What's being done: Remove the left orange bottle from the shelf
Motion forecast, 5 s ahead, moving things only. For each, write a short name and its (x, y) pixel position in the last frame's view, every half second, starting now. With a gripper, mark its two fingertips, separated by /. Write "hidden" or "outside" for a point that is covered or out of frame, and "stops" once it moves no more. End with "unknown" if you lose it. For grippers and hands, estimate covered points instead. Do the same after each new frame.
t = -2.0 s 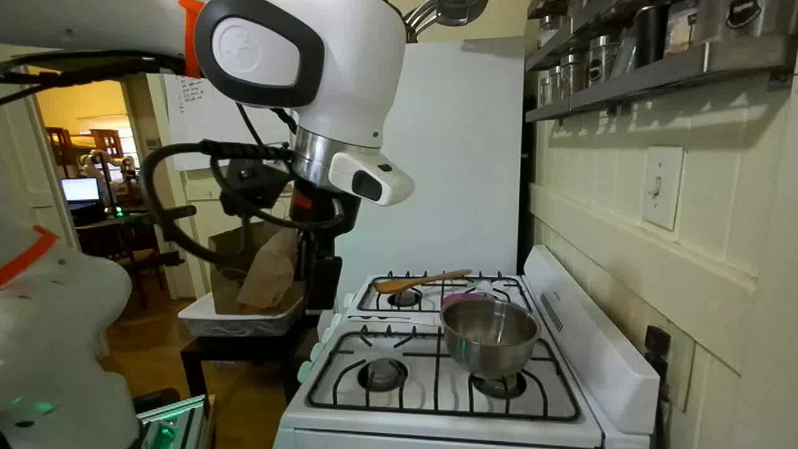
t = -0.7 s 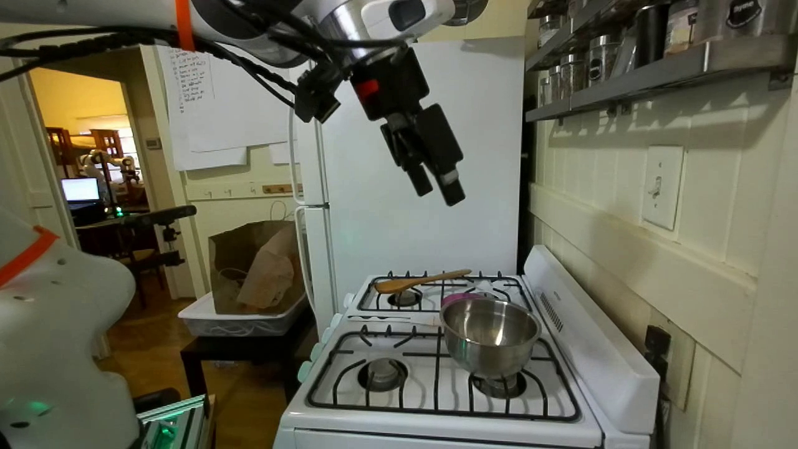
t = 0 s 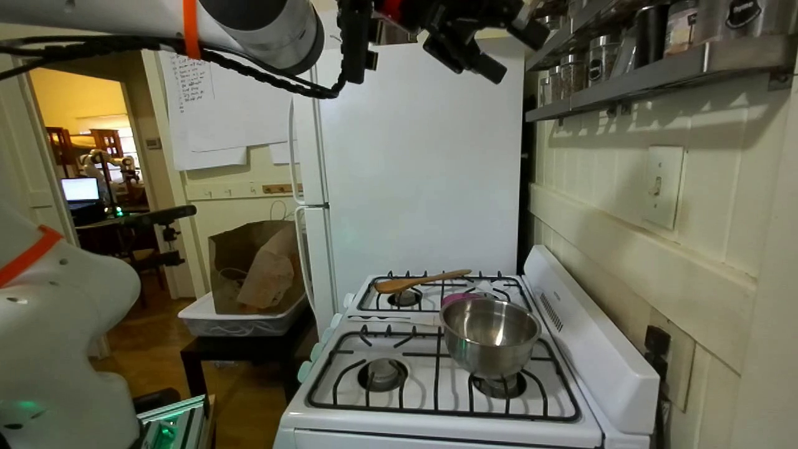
gripper: (544, 41)/(504, 76) outside outside outside outside outside outside outside outside outside outside

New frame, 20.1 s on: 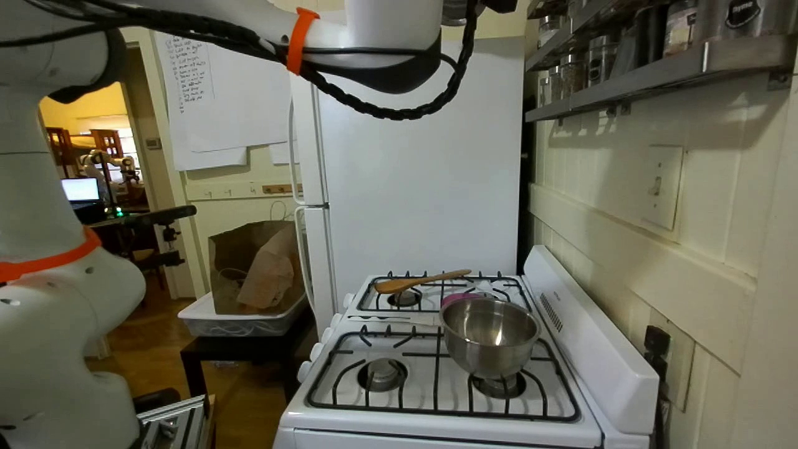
spice bottle with orange cap: hidden hidden hidden hidden hidden (438, 14) (440, 37) (442, 66) (438, 94) (411, 157) (390, 208)
gripper: outside outside outside outside outside/(438, 0) (452, 38)/(432, 33) (447, 66)/(428, 56) (453, 88)/(434, 82) (448, 108)/(431, 100) (411, 178)/(397, 167) (391, 228)/(376, 218)

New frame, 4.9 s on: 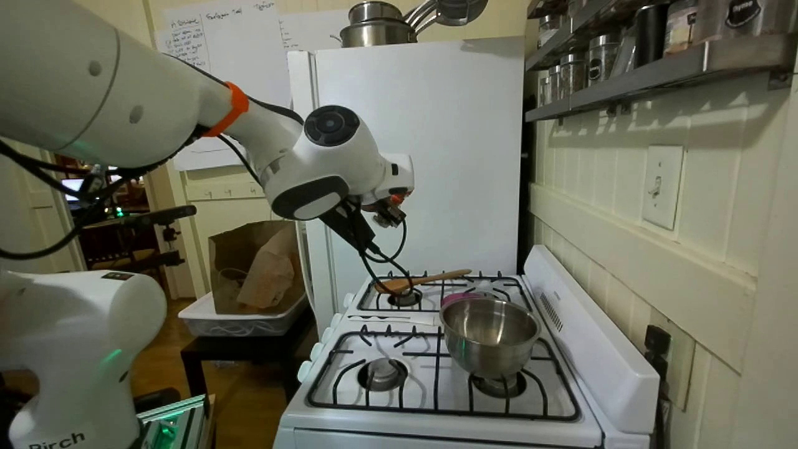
spice bottle with orange cap: (391, 203) (380, 241) (378, 249) (376, 257) (375, 280) (372, 290) stops
gripper: (392, 222)/(378, 212) (381, 258)/(366, 249) (381, 261)/(366, 253) (378, 273)/(362, 268) (384, 293)/(367, 290) (379, 302)/(362, 299) stops

